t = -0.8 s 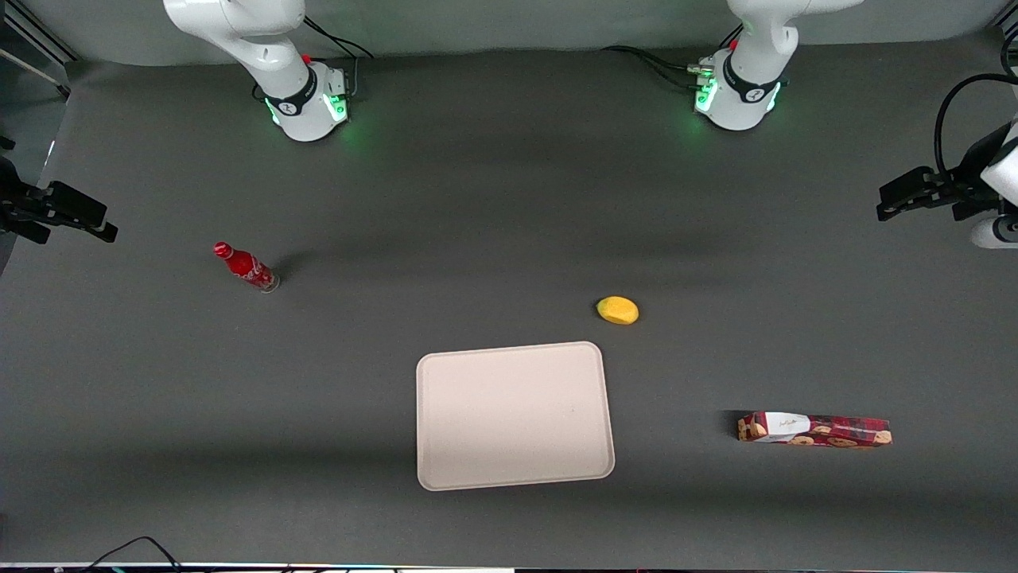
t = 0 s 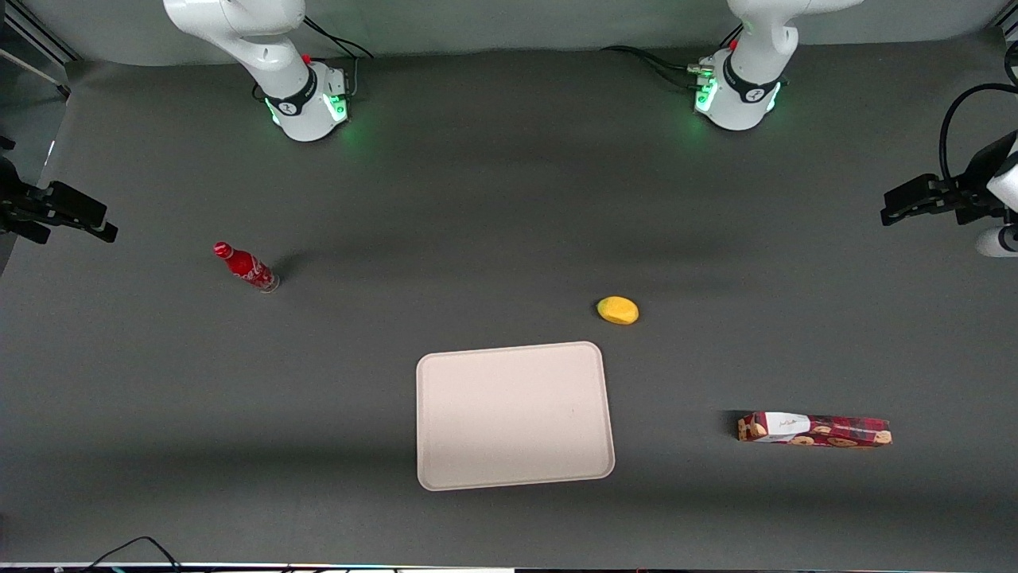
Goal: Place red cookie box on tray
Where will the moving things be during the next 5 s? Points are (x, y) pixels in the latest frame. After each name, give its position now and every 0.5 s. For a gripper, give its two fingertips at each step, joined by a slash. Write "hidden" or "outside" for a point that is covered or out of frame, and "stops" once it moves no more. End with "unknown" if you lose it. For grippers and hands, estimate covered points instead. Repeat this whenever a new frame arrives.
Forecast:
red cookie box: (813, 430) (813, 430) (813, 430) (813, 430) (813, 430) (814, 431) (825, 435) (843, 430) (802, 379) (662, 341) (617, 366)
gripper: (884, 220)/(953, 219) (894, 234)/(960, 225) (907, 347)/(939, 300) (863, 426)/(870, 374) (828, 443)/(833, 397) (822, 449)/(820, 409) (821, 441)/(820, 435) (858, 437)/(858, 433) (808, 383)/(810, 379) (664, 348)/(668, 346) (593, 353)/(597, 352)

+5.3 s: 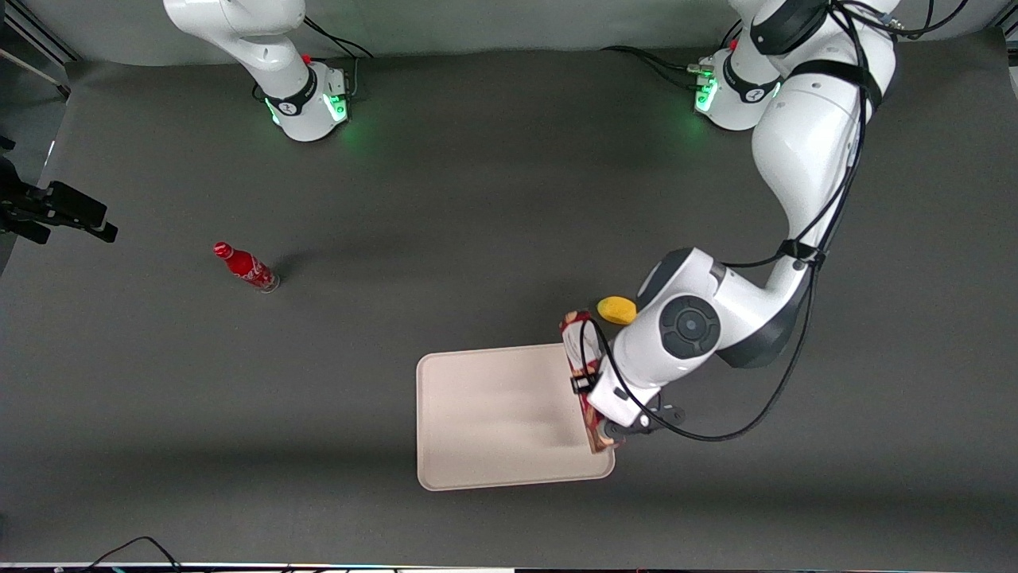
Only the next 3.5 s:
red cookie box: (589, 382) (586, 391) (587, 398) (595, 403) stops
gripper: (591, 389)/(595, 388) (598, 410)/(602, 410) (589, 407)/(593, 406) (584, 410)/(612, 405) (650, 393)/(700, 376) (815, 313)/(877, 296) (856, 245)/(921, 236) (862, 207)/(927, 204)

